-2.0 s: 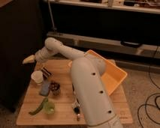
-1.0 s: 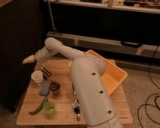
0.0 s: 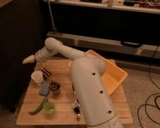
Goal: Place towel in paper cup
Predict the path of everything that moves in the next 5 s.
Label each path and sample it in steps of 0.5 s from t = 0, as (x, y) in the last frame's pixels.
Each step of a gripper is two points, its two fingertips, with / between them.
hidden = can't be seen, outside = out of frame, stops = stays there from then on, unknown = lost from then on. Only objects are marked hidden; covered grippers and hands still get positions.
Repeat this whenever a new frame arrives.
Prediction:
robot's right gripper: (23, 63)/(39, 68) (25, 61)/(41, 66) (36, 57)/(53, 63) (43, 58)/(60, 65) (42, 59)/(60, 65) (42, 59)/(60, 65) (43, 58)/(61, 64) (53, 59)/(71, 63) (64, 75)/(82, 80) (70, 91)/(88, 98) (71, 93)/(88, 101)

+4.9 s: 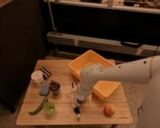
gray towel: (83, 93) (83, 93) (82, 93) (80, 94) (78, 95) (79, 92) (69, 75) (57, 61) (45, 58) (33, 55) (40, 63)
robot's right gripper: (71, 93)/(88, 101) (73, 87)/(89, 95) (72, 87)/(87, 94) (73, 90)/(84, 94) (76, 93)/(79, 94) (78, 89)/(79, 90) (75, 76)/(76, 76) (59, 59)/(60, 59) (41, 50)/(42, 51) (31, 51)/(32, 52) (40, 59)/(41, 60)

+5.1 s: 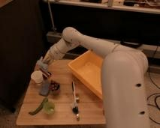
gray towel: (42, 65) (38, 67) (32, 71) (32, 72) (33, 73) (35, 73) (35, 74) (35, 75) stops
robot's right gripper: (43, 62)/(44, 62) (42, 66)/(43, 66) (33, 68)/(35, 68) (34, 70)/(35, 71) (35, 72)/(36, 72) (36, 71)/(37, 72) (35, 72)/(36, 72) (36, 73)/(37, 73) (36, 74)/(37, 74) (35, 74)/(37, 75) (30, 73)/(41, 76)

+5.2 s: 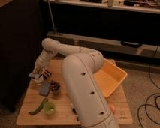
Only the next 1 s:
gray towel: (34, 76) (32, 76) (30, 76)
robot's right gripper: (29, 72)/(43, 76) (29, 70)/(44, 75) (30, 65)/(45, 70)

